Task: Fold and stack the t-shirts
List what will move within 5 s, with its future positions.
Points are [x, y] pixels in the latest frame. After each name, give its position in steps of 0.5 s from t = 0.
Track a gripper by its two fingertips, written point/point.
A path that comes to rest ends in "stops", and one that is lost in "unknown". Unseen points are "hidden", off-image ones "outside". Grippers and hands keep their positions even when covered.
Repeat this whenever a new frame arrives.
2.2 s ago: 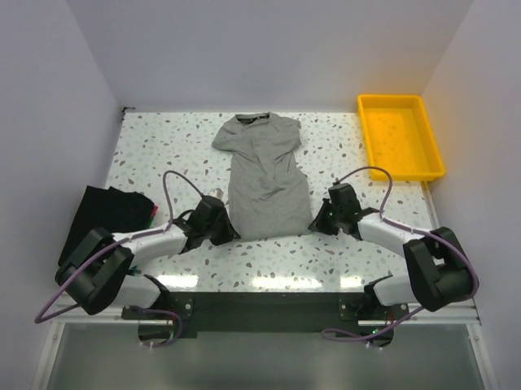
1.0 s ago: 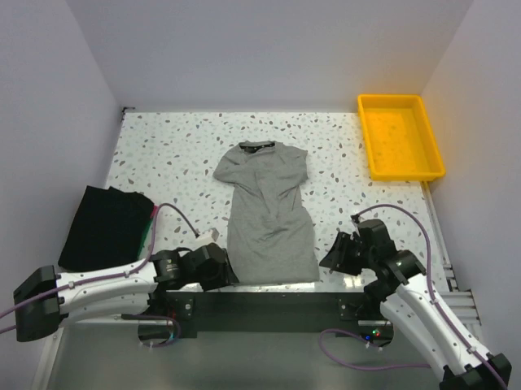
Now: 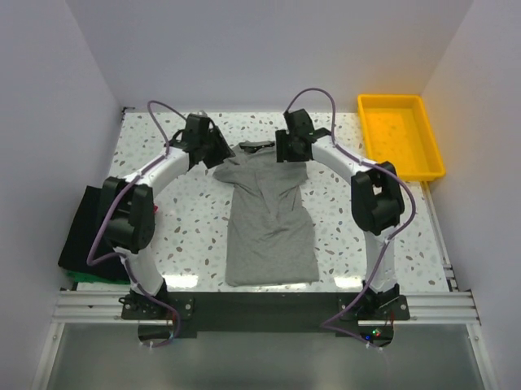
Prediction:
robot's left gripper: [223, 161]/[234, 155] [246, 161]/[257, 157] [255, 170]/[266, 167] [265, 171]/[266, 171] [274, 172]/[274, 172] [287, 181]/[287, 181] [297, 202]/[297, 203] [273, 180]/[287, 180] [191, 183]/[204, 173] [187, 191]/[199, 180] [188, 192]/[200, 182]
robot's right gripper: [279, 160]/[294, 159] [295, 173]/[300, 173] [306, 174]/[306, 174] [305, 167]/[317, 169] [301, 165]/[302, 165] [312, 161]/[312, 161] [325, 190]/[325, 190] [308, 172]/[320, 173] [237, 154]/[247, 148] [223, 174]/[232, 164] [217, 179]/[224, 171]

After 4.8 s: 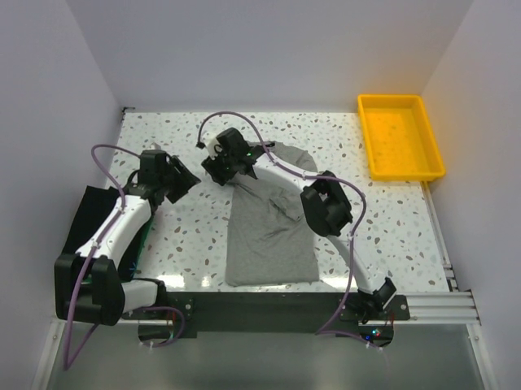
robot's left gripper: [187, 191]/[199, 181] [200, 207]/[208, 201] [223, 220]/[229, 217] [229, 226]/[236, 223] [230, 224]/[236, 221] [230, 212]/[237, 210] [236, 221]/[242, 219] [237, 227]/[243, 225] [238, 227]/[244, 224] [240, 215]/[248, 212] [239, 175]/[246, 171]
robot's right gripper: [215, 179]/[223, 169] [221, 174]/[222, 173] [239, 152]/[239, 152] [265, 153]/[265, 153] [262, 160]/[266, 159] [240, 130]/[255, 125] [234, 148]/[241, 145] [239, 148]/[239, 148] [241, 137]/[241, 137] [253, 128]/[268, 126] [278, 150]/[289, 149]

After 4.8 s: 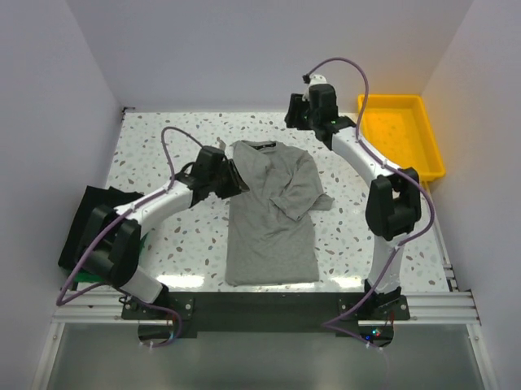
robot's left gripper: [240, 192]/[248, 189] [242, 169]/[249, 165] [244, 172]/[251, 169] [243, 173]/[250, 169] [242, 174]/[249, 170] [242, 173]/[248, 170] [243, 169]/[250, 166] [254, 167]/[261, 164] [259, 166]/[265, 164] [257, 167]/[263, 165] [254, 170]/[260, 168]
robot's right gripper: [284, 120]/[297, 120] [276, 168]/[289, 166] [272, 175]/[282, 173] [279, 175]/[279, 175] [289, 168]/[289, 168] [298, 191]/[298, 191] [288, 195]/[301, 193] [298, 169]/[310, 171] [274, 167]/[285, 167] [276, 172]/[277, 172] [274, 148]/[275, 148]

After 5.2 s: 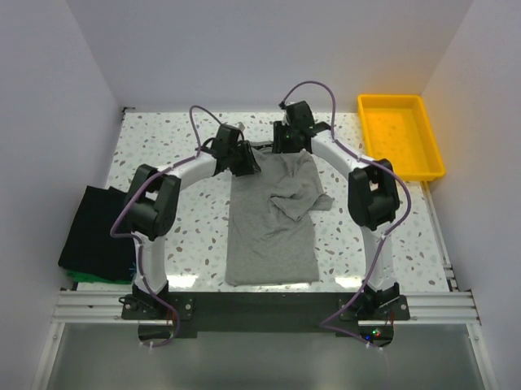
robot's left gripper: [253, 172]/[260, 170] [262, 170]/[269, 168] [273, 178]/[279, 176] [273, 181]/[279, 180] [272, 187]/[278, 186] [273, 187]/[280, 186] [277, 185]/[284, 184] [236, 167]/[243, 163] [230, 178]/[238, 174] [260, 193]/[268, 192] [266, 219]/[274, 218]
robot's right gripper: [274, 151]/[282, 150] [322, 176]/[337, 181] [311, 198]/[324, 205] [315, 201]/[315, 201] [315, 179]/[315, 179] [308, 162]/[308, 162] [299, 156]/[299, 156] [270, 149]/[270, 149] [237, 168]/[251, 164] [307, 153]/[320, 158] [303, 175]/[313, 179]

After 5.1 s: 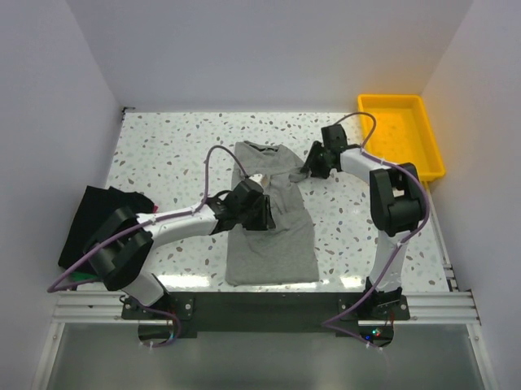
robot's left gripper: [267, 226]/[275, 226] [265, 238]/[273, 238] [261, 240]/[269, 240] [257, 226]/[266, 225] [249, 157]/[257, 155] [250, 161]/[258, 159] [248, 161]/[255, 160] [248, 156]/[249, 156] [247, 148]/[248, 148] [246, 143]/[247, 143] [244, 144]/[253, 143]
robot's right gripper: [302, 171]/[311, 175] [304, 163]/[304, 163] [300, 131]/[300, 131] [298, 144]/[315, 146] [278, 155]/[291, 157] [273, 170]/[282, 172] [273, 172]/[276, 172] [270, 173]/[271, 173] [261, 180]/[262, 180] [251, 186]/[254, 186] [270, 162]/[282, 163]

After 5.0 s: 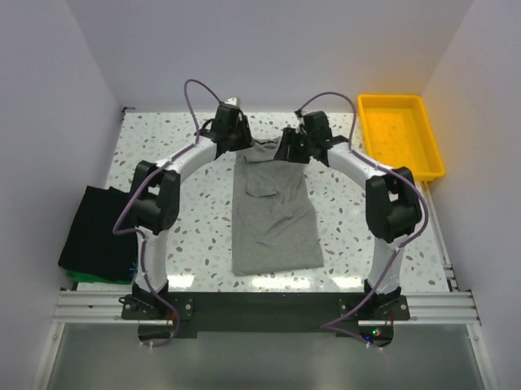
robot's left gripper: [244, 144]/[254, 142] [260, 180]/[265, 180] [239, 205]/[247, 204] [239, 207]/[246, 206] [242, 205]/[245, 204] [236, 205]/[240, 205] [238, 204]/[243, 204] [239, 205]/[242, 205] [240, 199]/[240, 199] [228, 204]/[228, 204] [227, 200]/[238, 198]
robot's right gripper: [274, 159]/[286, 161] [298, 195]/[311, 198] [304, 207]/[315, 209] [303, 202]/[314, 205] [307, 204]/[310, 205] [308, 204]/[309, 204] [307, 204]/[309, 204] [307, 205]/[308, 205] [308, 201]/[308, 201] [311, 198]/[311, 198] [308, 201]/[321, 204]

